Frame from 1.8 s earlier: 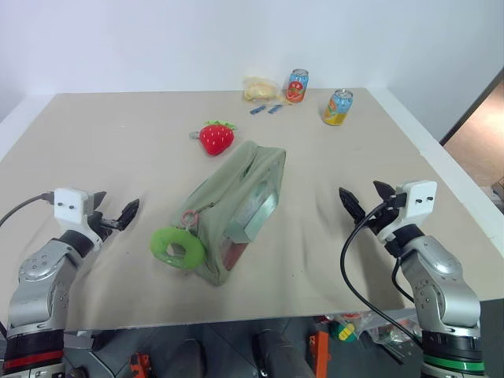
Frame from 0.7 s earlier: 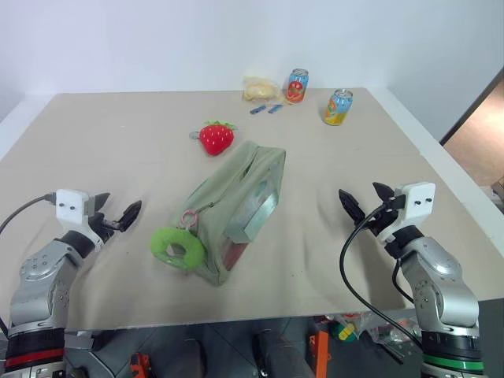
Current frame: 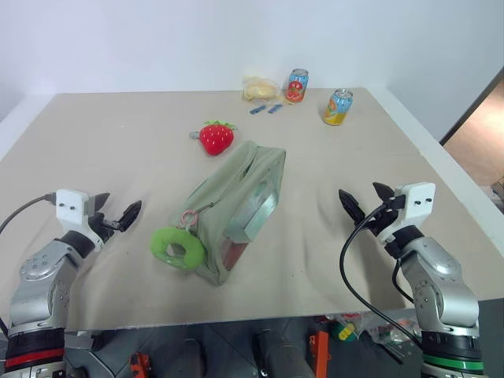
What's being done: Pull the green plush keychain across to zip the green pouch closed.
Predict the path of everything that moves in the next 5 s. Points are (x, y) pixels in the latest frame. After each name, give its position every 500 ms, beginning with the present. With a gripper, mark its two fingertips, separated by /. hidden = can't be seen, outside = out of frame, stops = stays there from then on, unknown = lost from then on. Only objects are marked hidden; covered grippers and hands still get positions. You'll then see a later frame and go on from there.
green pouch with clear window: (232, 209) (232, 209) (232, 209) (232, 209) (232, 209) (233, 209) (262, 188) (271, 194) (272, 191) (263, 191) (264, 192)
green plush ring keychain: (178, 246) (178, 246) (178, 246) (178, 246) (178, 246) (173, 246) (184, 181) (195, 175) (201, 159) (193, 164) (193, 164)
left gripper: (110, 193)/(142, 200) (132, 164)/(161, 176) (166, 163)/(184, 189) (196, 163)/(207, 202) (199, 165)/(213, 205) (200, 160)/(215, 199) (203, 150)/(219, 187) (198, 139)/(216, 172) (192, 147)/(210, 178) (170, 150)/(191, 172) (181, 157)/(195, 169)
right gripper: (373, 183)/(339, 189) (370, 178)/(338, 185) (332, 148)/(312, 171) (296, 124)/(288, 161) (277, 141)/(276, 169) (277, 149)/(275, 160) (324, 155)/(319, 162) (338, 180)/(332, 185) (337, 183)/(330, 188) (328, 183)/(322, 188) (328, 183)/(322, 189)

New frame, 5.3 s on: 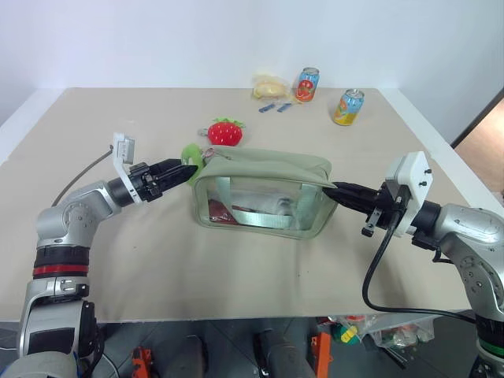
green pouch with clear window: (264, 192) (264, 192) (264, 192) (264, 193) (264, 193) (265, 193) (271, 193) (276, 193) (280, 193) stops
green plush ring keychain: (193, 164) (194, 160) (204, 150) (247, 130) (247, 151) (244, 153) (248, 152) (253, 151) (256, 149) (257, 146) (287, 153)
left gripper: (187, 161)/(198, 167) (189, 159)/(195, 163) (200, 147)/(202, 150) (241, 121)/(245, 126) (229, 150)/(235, 166) (206, 158)/(215, 184) (209, 166)/(218, 182) (213, 174)/(220, 181) (216, 175)/(223, 179) stops
right gripper: (328, 183)/(322, 189) (328, 183)/(322, 189) (328, 184)/(322, 189) (328, 184)/(322, 190) (327, 185)/(322, 191) (318, 176)/(311, 188) (297, 152)/(287, 179) (276, 128)/(262, 171) (259, 137)/(248, 164) (258, 147)/(253, 156) (288, 154)/(284, 160)

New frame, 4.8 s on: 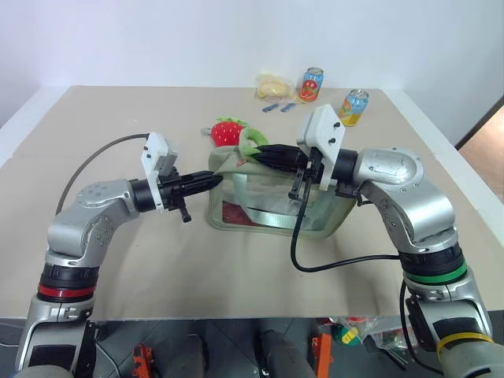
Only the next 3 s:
green plush ring keychain: (254, 146) (337, 163) (360, 194) hidden hidden hidden (340, 231)
left gripper: (217, 173)/(224, 178) (220, 174)/(226, 178) (221, 175)/(228, 179) (221, 174)/(228, 177) (221, 172)/(228, 176) (221, 164)/(234, 179) (184, 156)/(206, 176)
right gripper: (255, 148)/(250, 155) (338, 163)/(334, 168) (357, 194)/(354, 199) (348, 201)/(344, 205) (339, 207)/(335, 211) (365, 169)/(343, 183) (407, 175)/(369, 193)

